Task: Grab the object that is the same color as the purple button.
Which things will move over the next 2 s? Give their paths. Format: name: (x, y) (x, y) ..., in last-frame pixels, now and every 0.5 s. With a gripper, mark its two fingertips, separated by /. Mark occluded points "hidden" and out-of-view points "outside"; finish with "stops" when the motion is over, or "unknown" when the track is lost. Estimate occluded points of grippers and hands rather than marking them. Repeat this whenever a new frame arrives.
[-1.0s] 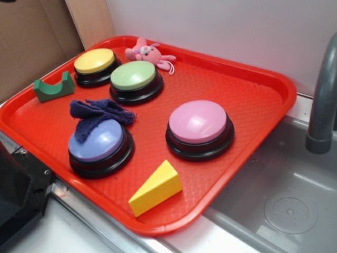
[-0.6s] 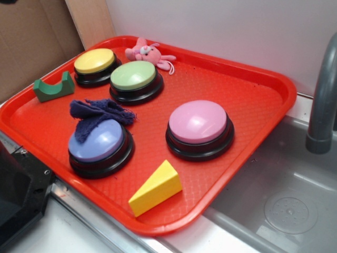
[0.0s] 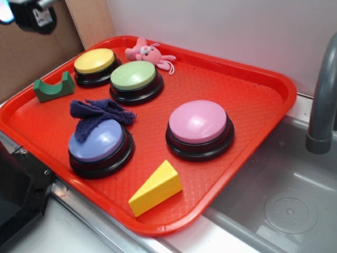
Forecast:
dark purple cloth: (100, 115) (100, 115) (100, 115) (94, 115) (91, 111)
robot's right gripper: (11, 21)/(42, 28) (50, 79)/(89, 86) (73, 115)/(114, 117) (85, 123)/(124, 121) (94, 122)/(119, 120)

